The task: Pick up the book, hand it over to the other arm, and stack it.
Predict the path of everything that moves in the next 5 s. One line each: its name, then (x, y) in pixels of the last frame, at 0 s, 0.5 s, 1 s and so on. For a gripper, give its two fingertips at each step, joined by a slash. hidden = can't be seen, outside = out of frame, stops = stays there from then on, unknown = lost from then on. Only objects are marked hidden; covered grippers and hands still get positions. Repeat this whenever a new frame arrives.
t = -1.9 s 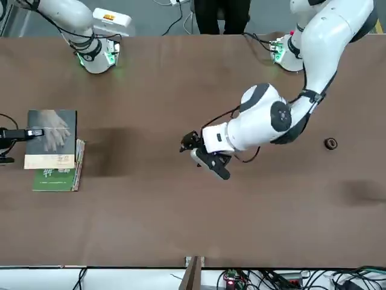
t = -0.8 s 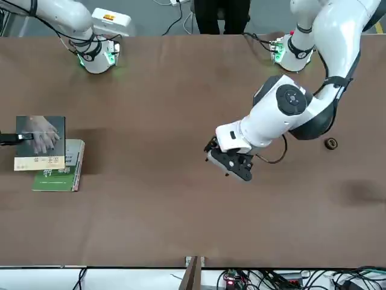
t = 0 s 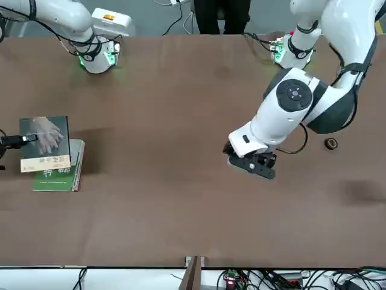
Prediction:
dark book with hands on cover: (45, 144) (38, 145) (40, 149) (40, 153) (40, 156) (40, 159) (45, 158) (45, 160) (45, 163) (45, 166) (46, 166)
left gripper: (37, 137)/(37, 140) (31, 138)/(31, 141) (33, 142)/(33, 145) (35, 146)/(35, 148) (35, 149)/(35, 152) (35, 152)/(35, 154) (40, 151)/(40, 153) (40, 154)/(40, 156) (40, 156)/(40, 159) (40, 159)/(40, 161) (42, 160)/(42, 162)
right gripper: (227, 156)/(250, 172) (255, 163)/(279, 175) (268, 162)/(291, 173) (270, 158)/(293, 168) (271, 150)/(293, 158) (283, 143)/(302, 148) (305, 137)/(320, 143) (317, 129)/(327, 128) (330, 121)/(334, 114) (343, 113)/(341, 100) (341, 113)/(340, 99)

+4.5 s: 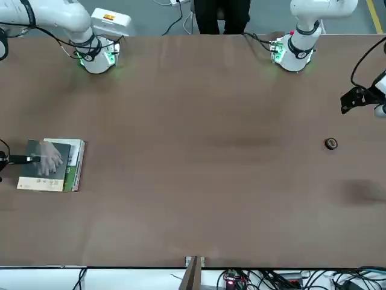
left gripper: (40, 159)/(40, 161) (42, 160)/(42, 162) (43, 161)/(43, 163) (44, 160)/(44, 163) (45, 161)/(45, 163) (45, 162)/(45, 164) (44, 162)/(44, 165) (45, 163)/(45, 165) (45, 163)/(45, 165) stops

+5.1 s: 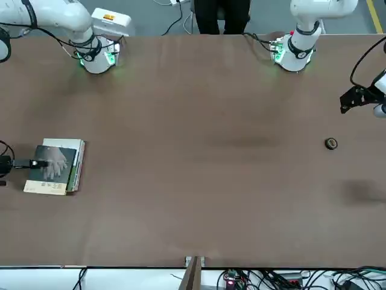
left gripper: (48, 164)/(48, 167) (45, 163)/(46, 167) (43, 163)/(44, 167) (40, 162)/(42, 167) (28, 157)/(28, 160) (18, 155)/(18, 158) (23, 162)/(23, 165) (28, 167)/(28, 170) (31, 169)/(31, 172) (34, 170)/(34, 173) (46, 162)/(45, 167)

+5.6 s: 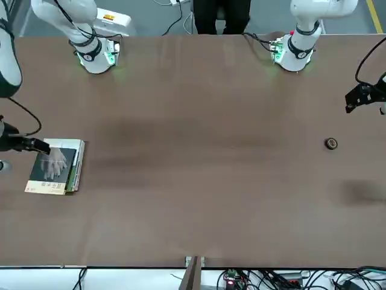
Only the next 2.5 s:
left gripper: (49, 147)/(49, 154) (37, 131)/(36, 141) (30, 122)/(29, 133) (29, 120)/(30, 131) (30, 117)/(32, 129) (31, 114)/(33, 127)

